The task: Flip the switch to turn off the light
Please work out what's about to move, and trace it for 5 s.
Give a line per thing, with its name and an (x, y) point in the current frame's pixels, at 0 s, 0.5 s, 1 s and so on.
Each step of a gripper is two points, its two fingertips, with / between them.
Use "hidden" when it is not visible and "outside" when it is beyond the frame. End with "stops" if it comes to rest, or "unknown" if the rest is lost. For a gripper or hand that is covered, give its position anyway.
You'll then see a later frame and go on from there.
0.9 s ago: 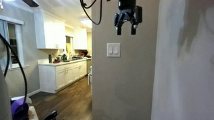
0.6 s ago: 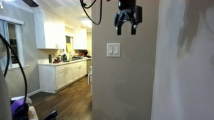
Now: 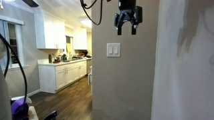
gripper: (133, 35)/(120, 36) (136, 43)/(124, 43) (132, 49)/(126, 49) (125, 50)/(125, 50) (122, 52)/(122, 52) (120, 53)/(120, 53) (118, 53)/(118, 53) (113, 54)/(113, 54) (114, 54)/(114, 54) (118, 54)/(118, 54) (122, 52)/(121, 52)

